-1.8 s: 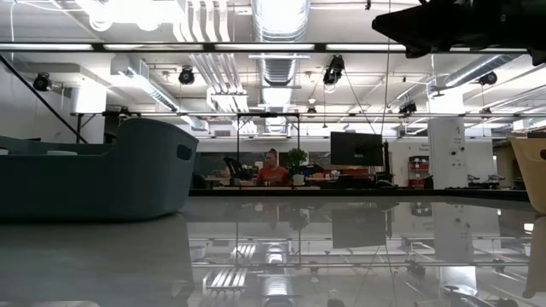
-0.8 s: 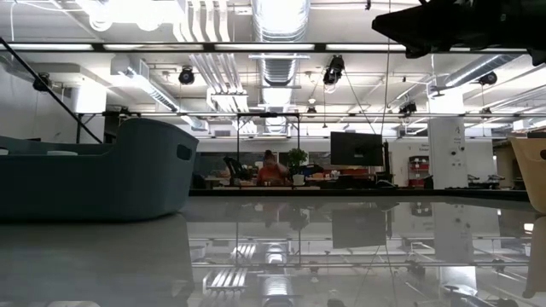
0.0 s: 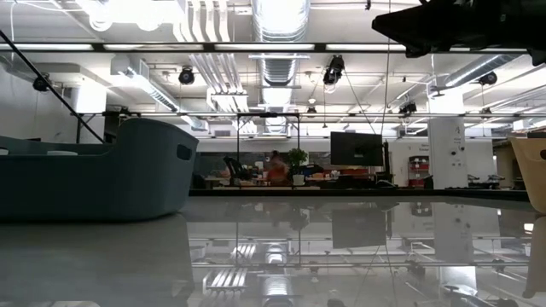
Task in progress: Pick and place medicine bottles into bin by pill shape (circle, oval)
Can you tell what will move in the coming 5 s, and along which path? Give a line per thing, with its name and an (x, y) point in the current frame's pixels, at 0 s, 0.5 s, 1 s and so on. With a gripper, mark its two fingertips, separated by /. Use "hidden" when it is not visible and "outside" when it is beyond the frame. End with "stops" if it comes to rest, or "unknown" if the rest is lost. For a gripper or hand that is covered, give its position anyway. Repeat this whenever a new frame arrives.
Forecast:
clear medicine bottle with red pills: hidden hidden hidden (82, 25) (99, 28) (128, 35) (157, 41) (170, 44) (171, 46) (189, 32) (198, 24)
robot's left gripper: outside outside outside outside (158, 43)/(148, 32) (179, 55)/(169, 50) (176, 61)/(166, 57) (176, 63)/(165, 59) (177, 63)/(167, 60) (193, 52)/(185, 49) (211, 37)/(204, 34)
robot's right gripper: (375, 21)/(373, 24) (375, 21)/(373, 24) (375, 21)/(373, 24) (370, 15)/(368, 18) (354, 14)/(352, 18) (306, 14)/(304, 19) (236, 10)/(236, 15) (206, 2)/(208, 8) outside/(208, 10) outside/(207, 6) outside/(207, 5)

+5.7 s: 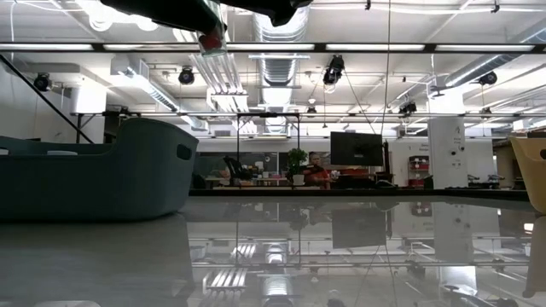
clear medicine bottle with red pills: (207, 15) (208, 16) (210, 16) (211, 16) (235, 42) (284, 68) (426, 55) (511, 41) hidden hidden hidden
robot's left gripper: (217, 28)/(209, 25) (218, 27)/(211, 23) (217, 26)/(209, 21) (217, 27)/(208, 22) (217, 35)/(199, 26) (201, 48)/(181, 42) (201, 49)/(181, 45) (207, 46)/(190, 43) (221, 32)/(213, 30) stops
robot's right gripper: outside/(206, 3) outside/(208, 9) (206, 2)/(208, 9) (206, 4)/(208, 10) (207, 9)/(209, 15) (263, 49)/(261, 55) (409, 57)/(403, 67) (543, 22)/(524, 41) outside outside outside

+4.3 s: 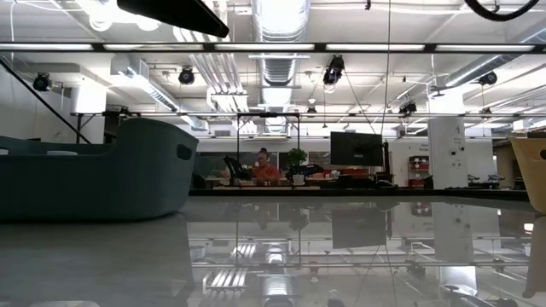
robot's left gripper: (221, 33)/(213, 30) (222, 34)/(214, 32) (222, 34)/(214, 32) (222, 34)/(214, 32) (221, 20)/(213, 16) (209, 8)/(200, 4) (204, 36)/(197, 33) (194, 51)/(189, 50) (179, 59)/(175, 57) (166, 58)/(162, 56) (153, 70)/(149, 68)
robot's right gripper: outside outside outside outside outside outside (351, 27)/(348, 29) (377, 27)/(374, 29) (388, 41)/(386, 42) (399, 44)/(397, 46) (408, 45)/(405, 47)

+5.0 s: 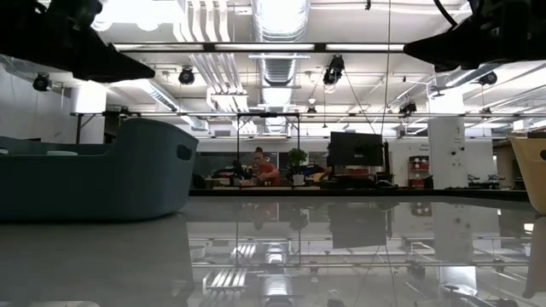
robot's left gripper: (153, 70)/(149, 68) (141, 71)/(137, 66) (138, 78)/(133, 73) (138, 82)/(134, 78) (137, 90)/(137, 90) (138, 104)/(138, 104) (137, 113)/(137, 113) (137, 119)/(137, 119) stops
robot's right gripper: (408, 45)/(405, 47) (419, 48)/(416, 50) (426, 49)/(424, 51) (429, 75)/(426, 77) (429, 90)/(426, 91) stops

